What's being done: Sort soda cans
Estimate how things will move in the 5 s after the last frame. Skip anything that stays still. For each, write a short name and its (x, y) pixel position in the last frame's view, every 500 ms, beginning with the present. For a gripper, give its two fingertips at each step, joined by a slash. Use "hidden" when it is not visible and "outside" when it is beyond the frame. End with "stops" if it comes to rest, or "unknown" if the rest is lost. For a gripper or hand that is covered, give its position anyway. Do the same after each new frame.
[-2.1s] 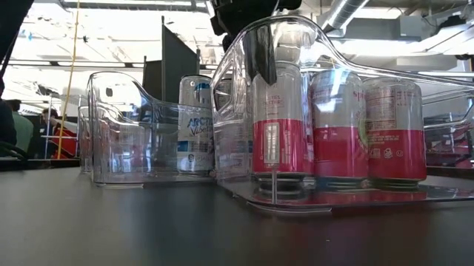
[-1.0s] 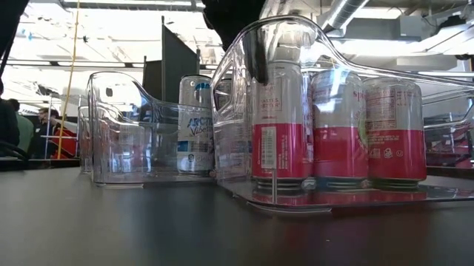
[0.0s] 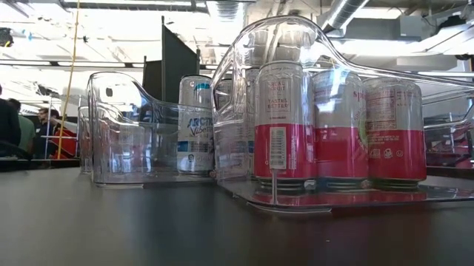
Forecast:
left gripper: outside (204, 24)/(189, 20) (233, 13)/(218, 17) outside outside outside outside outside outside outside outside

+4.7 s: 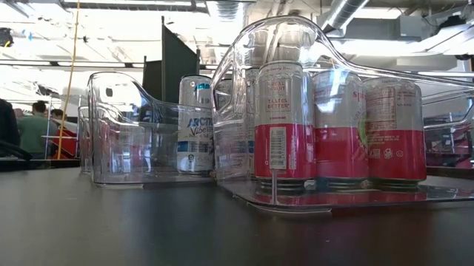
red Fanta can: hidden hidden hidden hidden hidden (323, 18) (298, 25) (293, 27) (293, 27) (293, 28) (271, 29)
left gripper: outside outside outside outside outside outside (278, 10)/(257, 18) (296, 12)/(272, 32) (297, 18)/(277, 33) (297, 23)/(282, 35) (278, 29)/(266, 36)

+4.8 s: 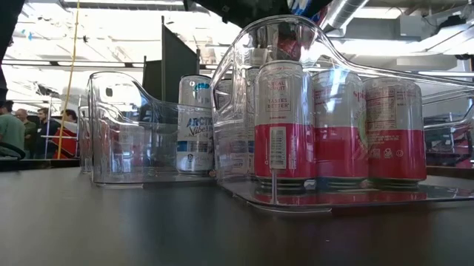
red Fanta can: (293, 28) (238, 30) (184, 32) (176, 83) (176, 102) (177, 106) (177, 108) (178, 108) (178, 108) (179, 109) (181, 115)
left gripper: (298, 26)/(285, 35) (247, 33)/(237, 38) (197, 39)/(190, 40) (185, 88)/(180, 88) (188, 105)/(182, 105) (190, 109)/(184, 109) (190, 111)/(184, 111) (189, 112)/(183, 112) (188, 114)/(182, 114) (187, 115)/(181, 115) (189, 124)/(183, 124)
right gripper: (307, 18)/(289, 11) outside outside outside outside (217, 47)/(223, 47) (185, 80)/(193, 81) (185, 81)/(193, 83) (185, 82)/(193, 84) (185, 83)/(193, 86) (186, 91)/(193, 93)

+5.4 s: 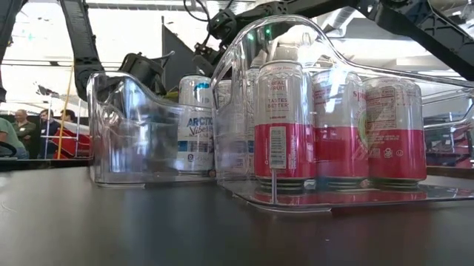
left gripper: (191, 137)/(185, 136) (193, 139)/(187, 137) (192, 139)/(186, 137) (189, 138)/(183, 137) (191, 135)/(180, 133) (196, 122)/(182, 121) (200, 105)/(188, 105) (200, 89)/(191, 89) (200, 84)/(191, 84) stops
right gripper: (190, 106)/(196, 107) (189, 108)/(196, 109) (187, 109)/(193, 111) (187, 109)/(194, 111) (187, 108)/(194, 110) (189, 99)/(196, 100) (191, 83)/(198, 84) (234, 72)/(242, 72) (271, 64)/(279, 65) (311, 65)/(321, 68) (336, 82)/(353, 84)

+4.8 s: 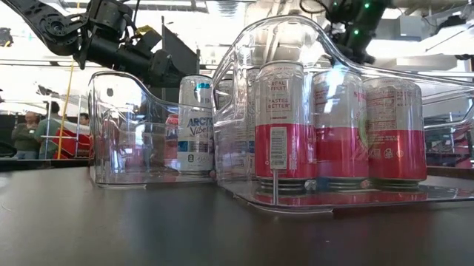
right gripper: (337, 78)/(353, 80) (335, 88)/(354, 90) (322, 95)/(343, 97) (298, 98)/(317, 100) (300, 98)/(319, 100) (303, 101)/(322, 103) (309, 107)/(327, 109) (318, 121)/(336, 123) (326, 134)/(343, 136) (326, 134)/(341, 136) (315, 121)/(330, 123)

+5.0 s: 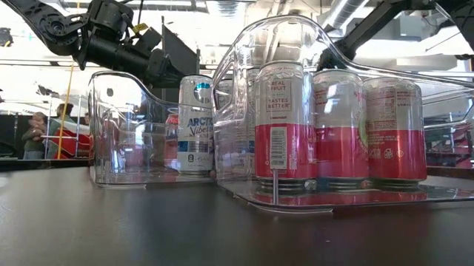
red Fanta can: hidden hidden (266, 53) (226, 58) (210, 64) (208, 57) (207, 52) (207, 52) (206, 53) (197, 59) (185, 65)
left gripper: (200, 86)/(191, 86) (200, 85)/(191, 85) (201, 84)/(192, 84) (200, 62)/(194, 66) (201, 59)/(196, 62) (204, 68)/(195, 67) (207, 72)/(196, 68) (209, 71)/(197, 66) (207, 72)/(197, 67) (200, 78)/(192, 72) (191, 86)/(183, 79)
right gripper: (315, 121)/(330, 123) (289, 87)/(300, 87) (270, 61)/(260, 54) (237, 61)/(225, 52) (221, 66)/(211, 56) (216, 62)/(206, 52) (213, 59)/(204, 50) (213, 59)/(204, 50) (211, 63)/(201, 52) (210, 68)/(201, 57) (211, 73)/(204, 64)

